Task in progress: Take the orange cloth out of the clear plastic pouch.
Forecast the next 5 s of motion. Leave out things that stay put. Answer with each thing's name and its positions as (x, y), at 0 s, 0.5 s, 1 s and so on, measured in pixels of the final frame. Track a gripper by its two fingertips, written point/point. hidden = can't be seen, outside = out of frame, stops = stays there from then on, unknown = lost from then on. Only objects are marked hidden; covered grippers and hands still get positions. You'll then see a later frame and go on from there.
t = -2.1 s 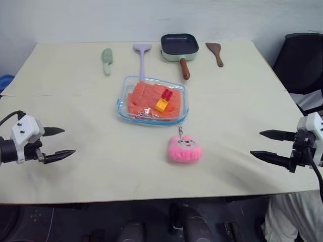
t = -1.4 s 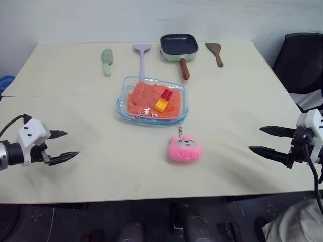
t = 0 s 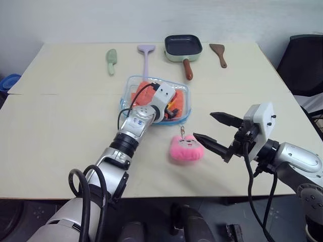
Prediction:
red and yellow toy blocks: (170, 100) (158, 90) (47, 117) (33, 141) (36, 142) (32, 140) (33, 140) stops
clear plastic pouch with blue zipper: (156, 101) (154, 101) (154, 100) (156, 100) (157, 100) (157, 99) (160, 98) (161, 119) (162, 123) stops
orange cloth: (157, 101) (156, 101) (156, 101) (157, 100) (158, 100) (157, 99) (159, 98) (161, 119) (162, 123) stops
pink plush keychain: (187, 148) (186, 148) (186, 148) (187, 148) (188, 148) (188, 148) (188, 148) (192, 158) (192, 163) (188, 165) (183, 165)
left gripper: (167, 103)/(178, 110) (155, 95)/(162, 98) (45, 122)/(53, 124) (19, 135)/(43, 128) (91, 109)/(104, 132) (126, 100)/(127, 123) (139, 110)/(140, 114) (138, 134)/(137, 137) (138, 140)/(137, 148) (137, 143)/(138, 156) (149, 147)/(149, 162)
right gripper: (209, 113)/(193, 134) (210, 114)/(194, 135) (187, 125)/(179, 149) (183, 126)/(177, 150) (188, 126)/(181, 148) (194, 125)/(183, 146) (197, 129)/(186, 151) (200, 135)/(191, 159) (200, 148)/(193, 166) (196, 159)/(192, 170) (188, 165)/(185, 169)

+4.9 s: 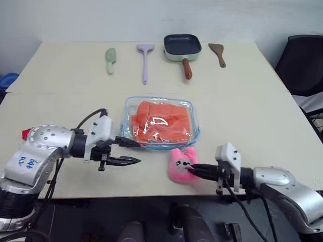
clear plastic pouch with blue zipper: (160, 124) (163, 124) (164, 124) (161, 122) (158, 121) (158, 120) (163, 120) (167, 125) (168, 128) stops
orange cloth: (160, 123) (163, 123) (164, 123) (161, 122) (159, 120) (159, 120) (163, 120) (168, 124) (169, 127) stops
pink plush keychain: (184, 165) (182, 165) (183, 165) (183, 164) (183, 163) (176, 161) (158, 157) (120, 151) (107, 146) (109, 144) (111, 144)
left gripper: (141, 145)/(141, 161) (167, 153)/(166, 164) (182, 161)/(181, 165) (181, 161)/(180, 164) (181, 160)/(180, 164) (173, 158)/(172, 161) (155, 153)/(154, 156) (116, 147)/(115, 151) (100, 138)/(103, 146) (99, 123)/(106, 142) (137, 123)/(135, 144)
right gripper: (191, 166)/(188, 169) (186, 164)/(184, 170) (188, 164)/(186, 170) (192, 150)/(191, 158) (192, 134)/(191, 143) (193, 128)/(192, 137) (194, 134)/(196, 137) (200, 140)/(202, 143) (202, 139)/(201, 150) (204, 132)/(197, 159) (199, 132)/(191, 159)

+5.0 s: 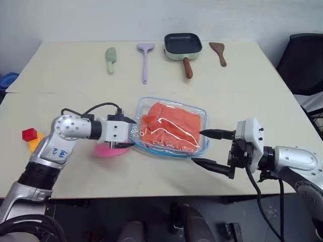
clear plastic pouch with blue zipper: (169, 128) (173, 127) (184, 125) (185, 126) (187, 126) (188, 125) (189, 123) (183, 121) (176, 122) (181, 130) (186, 137)
orange cloth: (170, 127) (173, 127) (184, 125) (186, 126) (187, 126) (187, 124) (186, 134) (201, 152) (232, 152) (244, 142) (256, 132)
pink plush keychain: (111, 144) (114, 144) (124, 144) (129, 139) (129, 139) (129, 139) (130, 139) (131, 141) (132, 143) (130, 142) (129, 142)
left gripper: (137, 123)/(135, 144) (143, 134)/(142, 140) (163, 137)/(163, 140) (164, 137)/(165, 140) (166, 137)/(167, 140) (167, 135)/(168, 138) (165, 127)/(166, 130) (157, 124)/(158, 126) (149, 130)/(150, 136) (144, 124)/(148, 138) (139, 117)/(145, 140)
right gripper: (199, 132)/(191, 159) (197, 133)/(189, 157) (190, 145)/(185, 156) (192, 145)/(187, 155) (194, 140)/(185, 148) (191, 137)/(186, 142) (190, 148)/(188, 152) (208, 163)/(208, 168) (246, 158)/(244, 164) (265, 147)/(255, 158) (284, 137)/(265, 153)

